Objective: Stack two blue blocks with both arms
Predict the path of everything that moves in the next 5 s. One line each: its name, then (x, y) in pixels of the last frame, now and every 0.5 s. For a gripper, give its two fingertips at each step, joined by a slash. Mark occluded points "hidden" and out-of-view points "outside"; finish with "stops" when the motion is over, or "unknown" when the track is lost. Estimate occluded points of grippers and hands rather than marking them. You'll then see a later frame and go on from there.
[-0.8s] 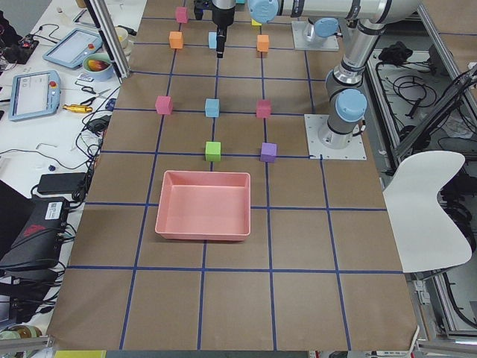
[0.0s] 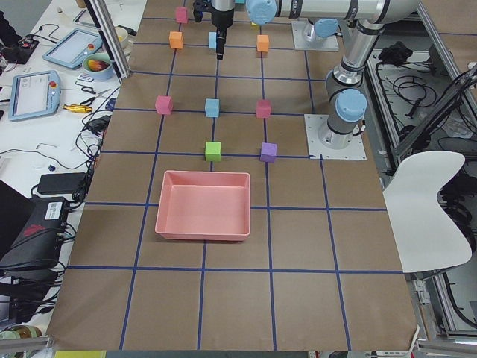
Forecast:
light blue block: (212, 108) (212, 108) (212, 108) (212, 108) (212, 108) (212, 108) (209, 104) (207, 99) (204, 94) (204, 86) (206, 78)
light blue block: (215, 40) hidden hidden hidden (214, 40) (211, 40) hidden hidden hidden (215, 72) (215, 72)
right gripper: (220, 59)/(220, 51) (215, 72)/(215, 63) (210, 86)/(211, 76) (207, 99)/(209, 89) (205, 111)/(207, 101) (209, 114)/(209, 104) (206, 109)/(207, 100) (203, 104)/(204, 96) (200, 99)/(201, 92) (201, 90)/(201, 84) (203, 82)/(204, 75)
left gripper: outside outside outside outside (211, 41)/(211, 33) (208, 44)/(208, 37) (209, 50)/(209, 43) (210, 55)/(210, 49) (211, 61)/(211, 55) (212, 67)/(212, 60) outside

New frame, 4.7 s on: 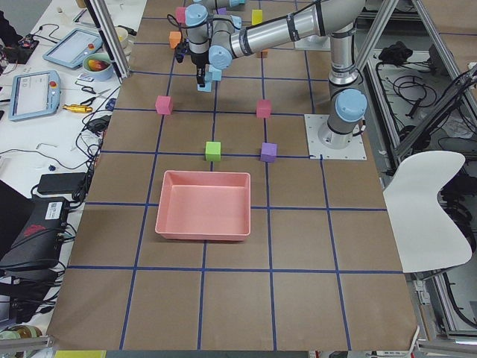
light blue block: (204, 83) (208, 74) (212, 64) stops
right gripper: (201, 87)/(202, 80) (205, 78)/(206, 71) (209, 69)/(210, 62) (211, 64)/(212, 58) (211, 65)/(212, 59) (211, 66)/(212, 60) (211, 65)/(211, 58) (210, 64)/(211, 56) (211, 62)/(211, 54) (211, 60)/(212, 52) (214, 59)/(214, 51)

